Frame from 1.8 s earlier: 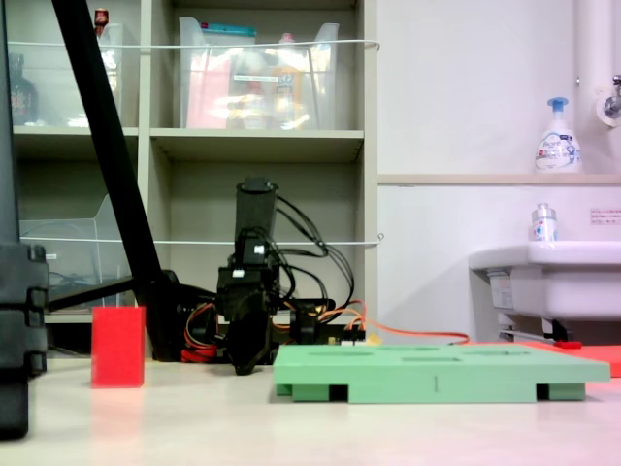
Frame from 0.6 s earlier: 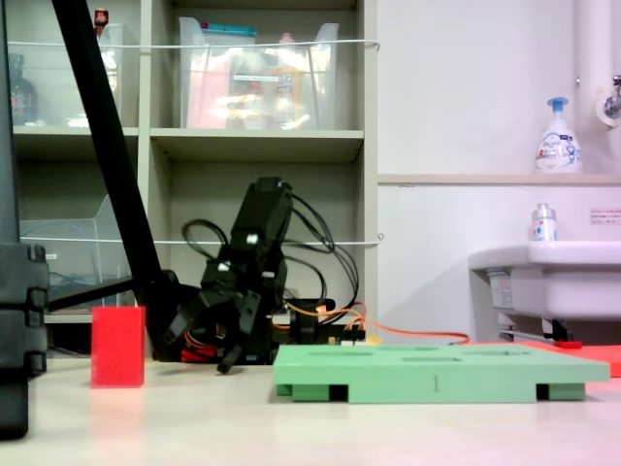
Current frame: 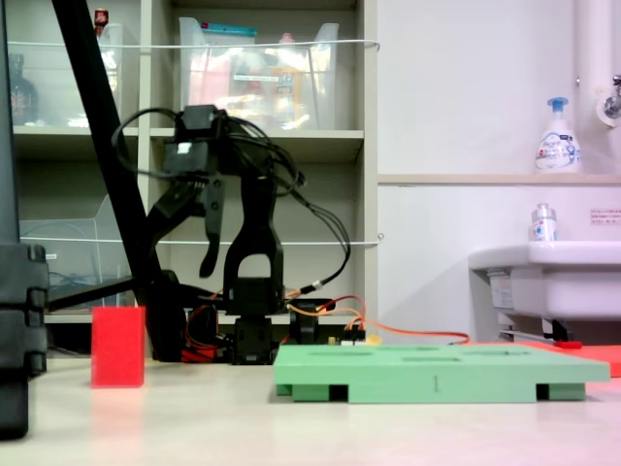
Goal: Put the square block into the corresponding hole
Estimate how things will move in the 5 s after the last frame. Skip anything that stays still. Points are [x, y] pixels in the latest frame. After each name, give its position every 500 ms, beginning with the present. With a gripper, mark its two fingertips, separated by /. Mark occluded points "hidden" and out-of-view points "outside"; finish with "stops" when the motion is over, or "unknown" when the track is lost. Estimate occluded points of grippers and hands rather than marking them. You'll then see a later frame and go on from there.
red square block: [118, 347] [118, 347] [126, 344] [131, 343] [131, 342] [134, 341] [178, 300] [289, 287] [370, 301] [400, 309] [421, 309]
black robot gripper: [141, 254]/[205, 276] [68, 244]/[171, 288] [81, 302]/[166, 323] [94, 344]/[162, 347] [100, 343]/[163, 344] [107, 341]/[167, 343] [155, 297]/[211, 300] [262, 286]/[322, 284] [338, 301]/[401, 297] [367, 310]/[431, 303] [387, 312]/[452, 301]

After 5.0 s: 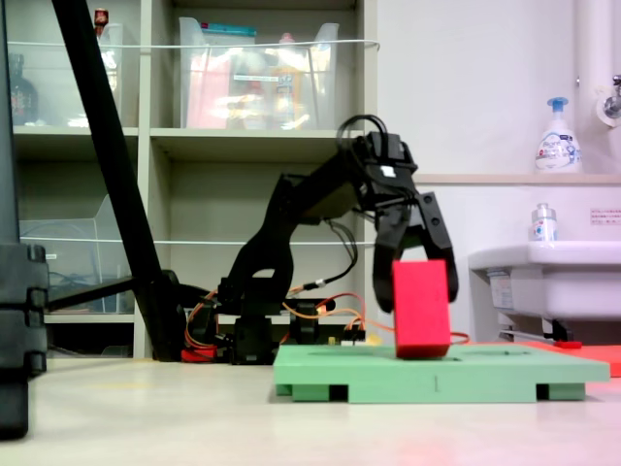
red square block: [421, 309] [425, 330] [428, 351] stops
black robot gripper: [387, 312]/[452, 301] [378, 331]/[456, 323] [369, 350]/[460, 346] [345, 289]/[459, 296] [281, 251]/[366, 267] [217, 214]/[273, 239] [231, 318]/[253, 326] [238, 368]/[246, 368] [239, 374]/[247, 374] stops

